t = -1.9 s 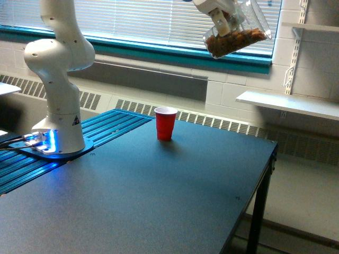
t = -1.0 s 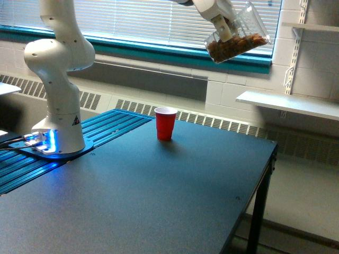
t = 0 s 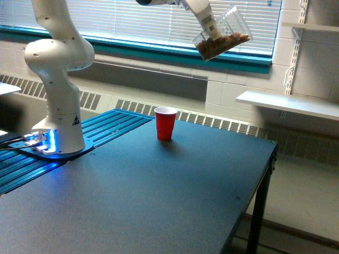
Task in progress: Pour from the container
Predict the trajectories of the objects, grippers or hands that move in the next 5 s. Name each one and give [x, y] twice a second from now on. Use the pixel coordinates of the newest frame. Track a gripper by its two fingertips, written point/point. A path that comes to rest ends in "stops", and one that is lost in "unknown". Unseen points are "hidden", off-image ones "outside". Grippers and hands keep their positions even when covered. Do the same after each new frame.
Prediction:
clear plastic container: [222, 34] [222, 31] [220, 33] [208, 34] [194, 40] [187, 46] [180, 50] [174, 54] [173, 57] [170, 60] [167, 62]
brown almonds: [220, 46] [220, 42] [219, 44] [207, 45] [193, 50] [185, 56] [178, 60] [171, 63] [169, 66] [166, 69] [162, 70]
gripper: [219, 45]/[219, 45] [218, 42]/[218, 42] [220, 42]/[219, 43] [205, 45]/[204, 46] [191, 49]/[190, 50] [185, 55]/[184, 56] [179, 58]/[178, 59] [172, 62]/[171, 62] [172, 64]/[171, 64] [169, 68]/[167, 68] [166, 68]/[164, 68]

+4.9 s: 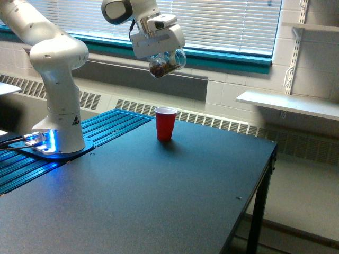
clear plastic container: [167, 61] [165, 65] [163, 70] [162, 76] [161, 79] [160, 82] [161, 83] stops
brown almonds: [163, 69] [159, 72] [158, 78] [157, 83] [155, 85] [154, 88] [155, 89] [156, 90] [156, 91] [157, 92] [160, 94]
gripper: [167, 68]/[165, 68] [164, 71]/[162, 71] [162, 76]/[160, 76] [161, 81]/[159, 81] [160, 84]/[159, 84] [159, 87]/[157, 87] [160, 88]/[158, 88] stops

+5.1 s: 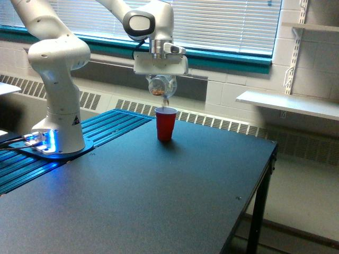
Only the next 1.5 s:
brown almonds: [160, 94] [164, 99] [165, 103] [164, 105]

